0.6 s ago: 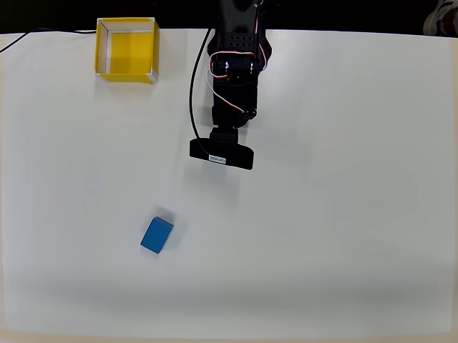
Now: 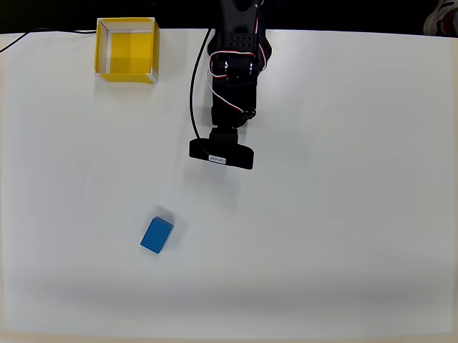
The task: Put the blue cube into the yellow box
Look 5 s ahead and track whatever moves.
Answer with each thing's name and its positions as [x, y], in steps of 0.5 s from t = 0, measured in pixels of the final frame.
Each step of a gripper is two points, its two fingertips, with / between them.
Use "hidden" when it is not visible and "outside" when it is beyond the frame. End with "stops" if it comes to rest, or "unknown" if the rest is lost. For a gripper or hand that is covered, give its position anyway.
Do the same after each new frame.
blue cube: [157, 235] [157, 235] [157, 235] [157, 235] [157, 235] [157, 235] [157, 235] [145, 230] [86, 201] [52, 106] [68, 51]
gripper: [229, 127]/[229, 127] [206, 138]/[234, 148] [154, 169]/[183, 192] [135, 202]/[164, 229] [134, 227]/[164, 253] [143, 233]/[172, 257] [148, 234]/[163, 244] [144, 230]/[160, 240] [74, 207]/[88, 222] [35, 85]/[39, 105] [64, 35]/[63, 55]

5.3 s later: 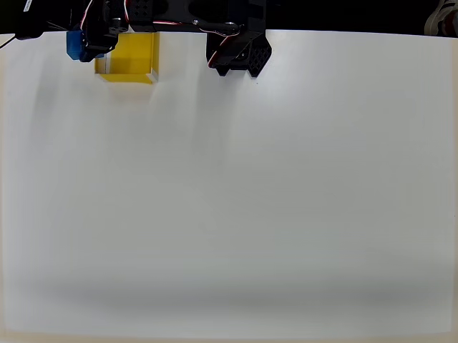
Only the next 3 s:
blue cube: [85, 45] [104, 45] [116, 49] [125, 52] [130, 53] stops
gripper: [84, 37]/[82, 56] [103, 37]/[101, 55] [115, 41]/[113, 59] [126, 44]/[123, 62] [129, 41]/[126, 71] [130, 34]/[133, 65] [153, 101]/[153, 101]

